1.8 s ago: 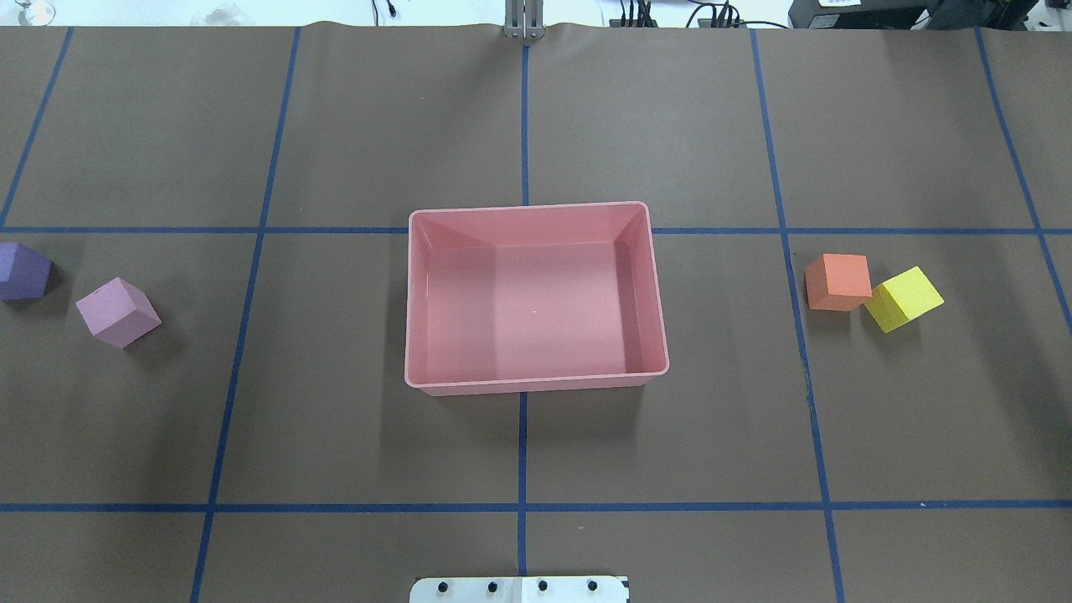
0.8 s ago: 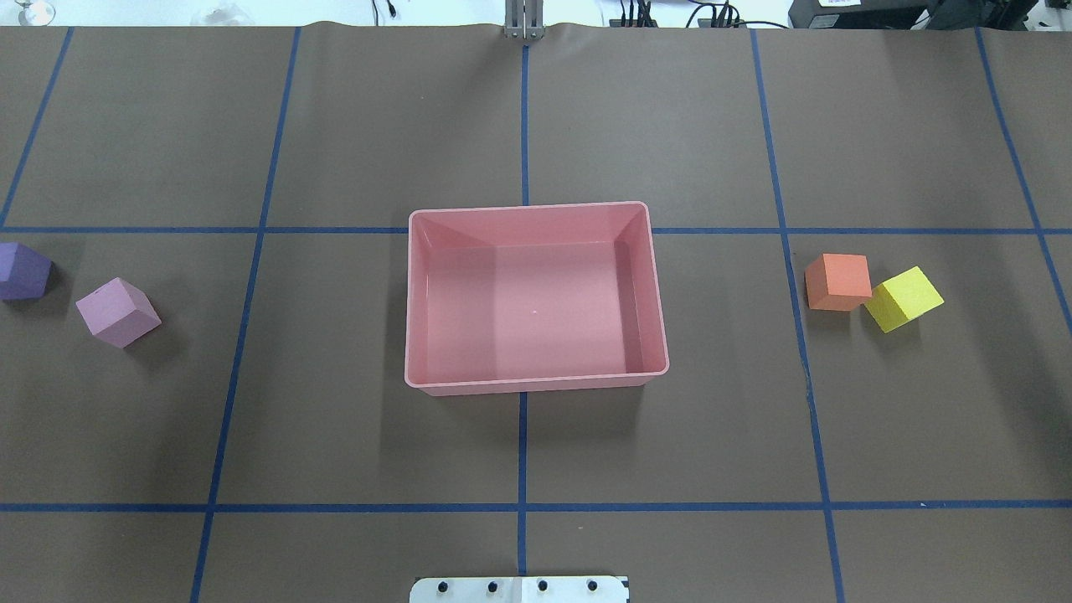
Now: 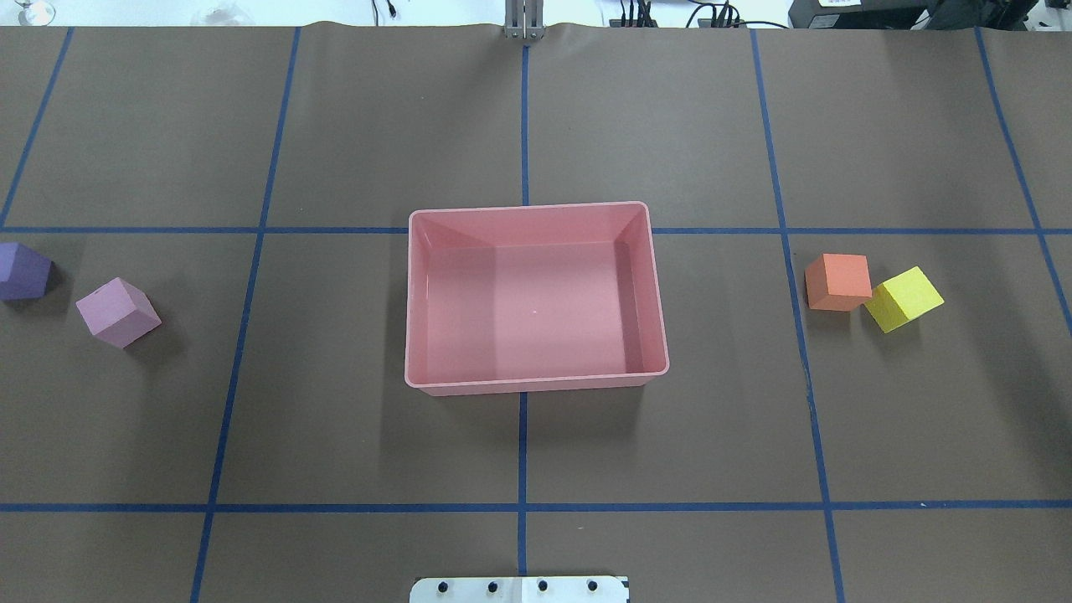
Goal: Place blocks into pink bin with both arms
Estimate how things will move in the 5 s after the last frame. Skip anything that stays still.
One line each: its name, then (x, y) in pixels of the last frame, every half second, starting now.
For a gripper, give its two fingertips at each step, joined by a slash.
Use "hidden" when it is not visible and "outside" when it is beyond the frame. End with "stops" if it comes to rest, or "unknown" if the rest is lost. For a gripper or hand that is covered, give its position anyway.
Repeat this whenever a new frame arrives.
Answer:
pink block: (119, 313) (119, 313) (119, 313) (119, 313) (119, 313) (119, 313) (119, 313) (124, 312) (134, 303) (200, 258) (268, 217)
robot's left gripper: outside outside (25, 258)/(92, 231) (46, 310)/(113, 284) (56, 310)/(120, 285) (64, 309)/(128, 285) (85, 316)/(147, 292) (100, 317)/(152, 296) (112, 309)/(153, 291) (172, 263)/(215, 244) (248, 215)/(291, 193)
robot's right gripper: outside outside outside outside outside outside outside outside outside outside (1024, 182)/outside

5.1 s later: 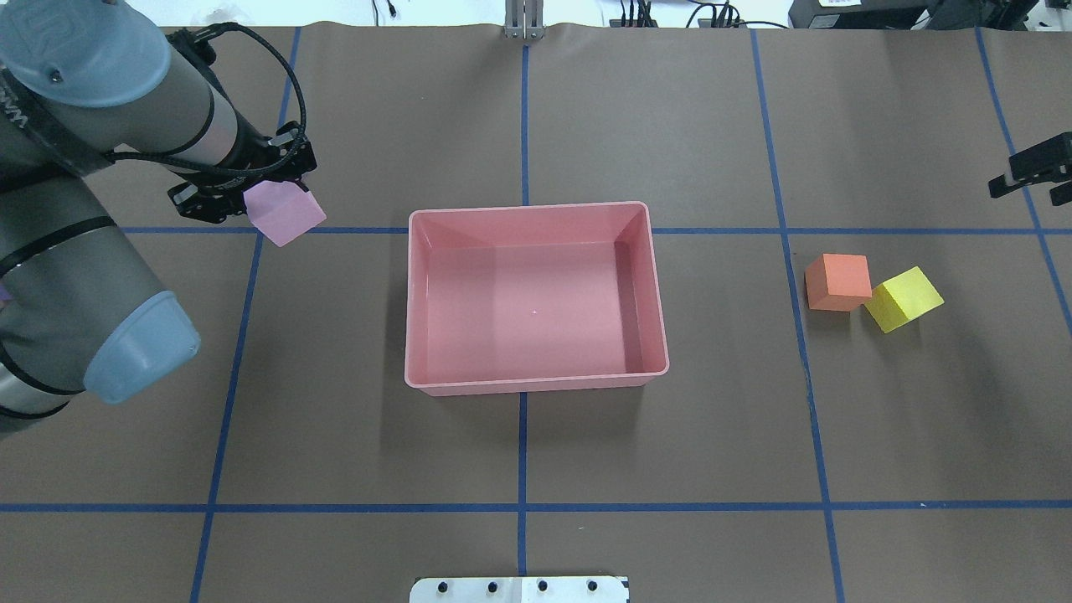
pink block: (281, 209) (357, 223) (382, 233) (387, 238) (386, 238) (384, 238) (382, 239) (383, 243) (445, 267) (507, 289) (551, 316)
robot's left gripper: (260, 211)/(302, 188) (337, 225)/(377, 197) (358, 239)/(398, 210) (361, 242)/(401, 214) (360, 242)/(400, 214) (358, 243)/(398, 214) (357, 244)/(397, 215) (358, 246)/(398, 218) (409, 271)/(448, 243) (493, 289)/(533, 259) (494, 290)/(555, 244)
robot's right gripper: (996, 191)/(1053, 198) (886, 225)/(944, 228) (839, 244)/(897, 242) (822, 254)/(879, 250) (816, 253)/(872, 249) (812, 252)/(869, 248) (811, 257)/(867, 253) (808, 275)/(864, 270) (806, 283)/(862, 279) (805, 285)/(861, 281) (809, 279)/(847, 276)

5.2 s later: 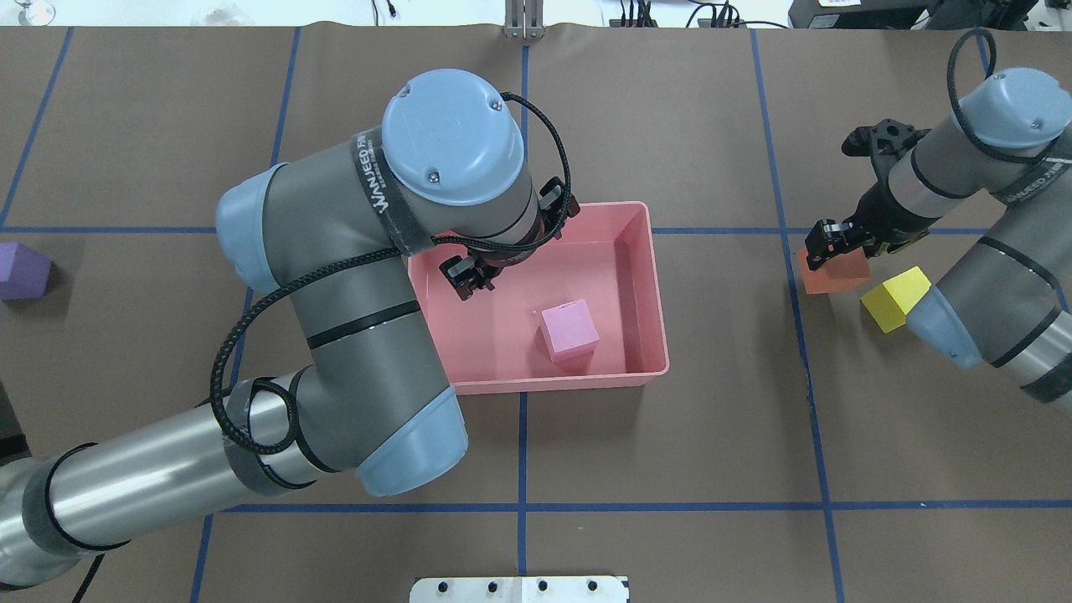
orange block: (833, 266) (829, 209) (769, 182) (649, 194) (523, 229) (475, 257) (473, 265) (470, 269) (463, 271) (455, 273) (451, 274)
robot's left gripper: (490, 280)/(552, 234) (434, 229)/(505, 200) (276, 168)/(352, 160) (78, 142)/(156, 151) outside/(10, 174) outside outside outside outside outside/(11, 251) outside/(24, 260)
robot's right gripper: (811, 265)/(848, 263) (819, 206)/(859, 208) (750, 166)/(793, 169) (624, 188)/(670, 193) (488, 225)/(533, 230) (451, 250)/(494, 254) (451, 258)/(494, 261) (451, 265)/(497, 268) (441, 261)/(507, 268) stops

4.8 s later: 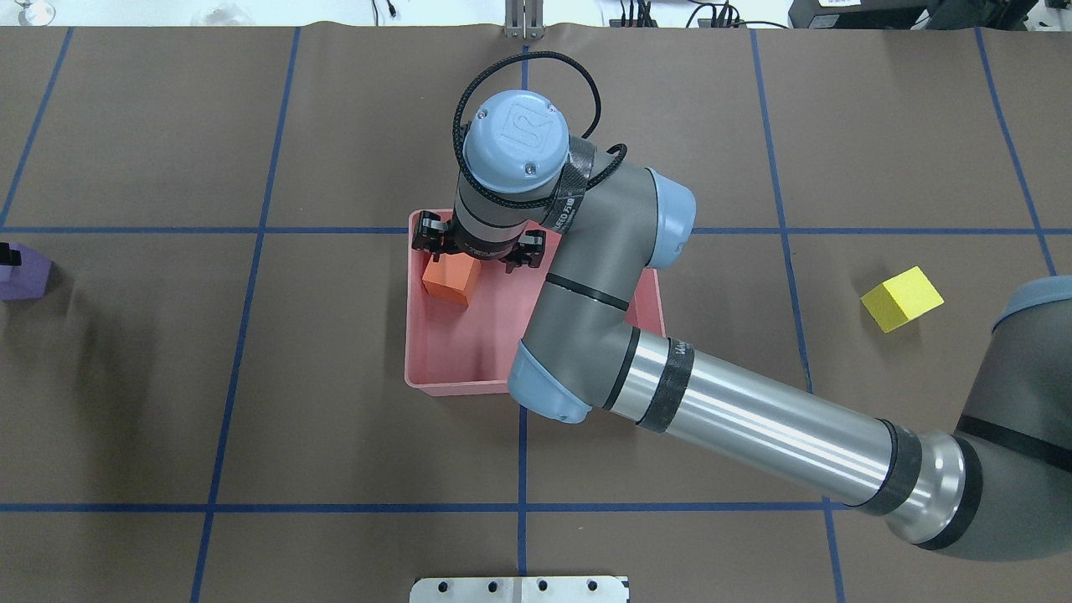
purple block: (18, 271) (19, 271) (22, 271) (29, 267) (35, 253) (106, 207) (178, 161) (287, 166) (350, 178) (444, 209) (522, 250)
robot's left gripper: outside/(16, 257) outside/(35, 266) outside/(49, 274) (9, 277)/(47, 274) (12, 260)/(50, 255) (28, 198)/(71, 189) (150, 156)/(192, 139) (279, 176)/(322, 159) (330, 189)/(374, 170) (420, 211)/(463, 189) (538, 279)/(581, 258)
robot's right gripper: (440, 257)/(506, 267) (444, 244)/(510, 255) (506, 203)/(572, 219) (640, 170)/(707, 184) (836, 191)/(904, 181) (939, 236)/(1003, 216) (934, 275)/(989, 253) (901, 293)/(950, 270) (889, 303)/(938, 280) (883, 309)/(930, 285) (884, 311)/(932, 288)

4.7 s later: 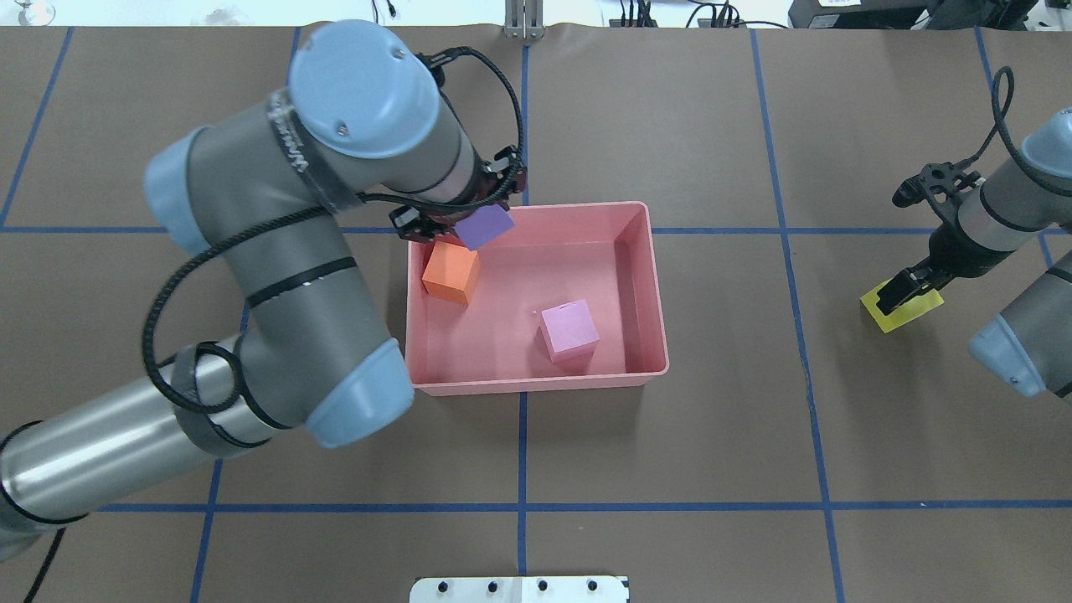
purple block: (479, 221) (544, 265) (597, 295) (610, 295) stops
yellow block: (901, 300) (899, 299) (900, 290) (903, 251) (880, 188) (791, 156) (656, 185) (548, 254) (502, 294) (487, 307) (478, 313)
robot's left gripper: (461, 230)/(504, 208) (558, 296)/(600, 275) (561, 305)/(616, 278) (545, 278)/(611, 244) (431, 199)/(506, 182) (225, 155)/(304, 163) (102, 150)/(175, 170) (57, 151)/(129, 172) (40, 164)/(112, 184) (24, 180)/(97, 199) (10, 196)/(83, 214)
robot's right gripper: (883, 310)/(930, 286) (884, 310)/(930, 288) (885, 300)/(916, 286) (888, 259)/(919, 247) (878, 190)/(910, 187) (788, 139)/(828, 143) (623, 175)/(668, 182) (523, 246)/(569, 252) (476, 294)/(521, 298) (462, 290)/(528, 297) (521, 260)/(596, 265)

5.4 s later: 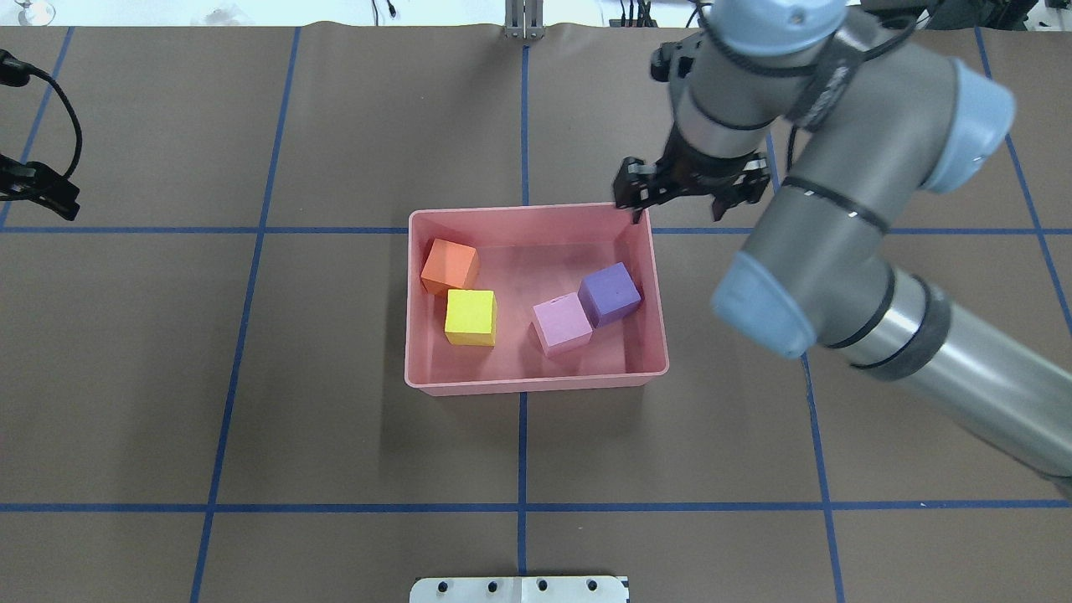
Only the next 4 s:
robot's left gripper: outside/(67, 211) outside outside outside outside outside stops
robot's right gripper: (632, 220)/(705, 217) (884, 161)/(950, 144) (1064, 182)/outside outside outside outside outside stops

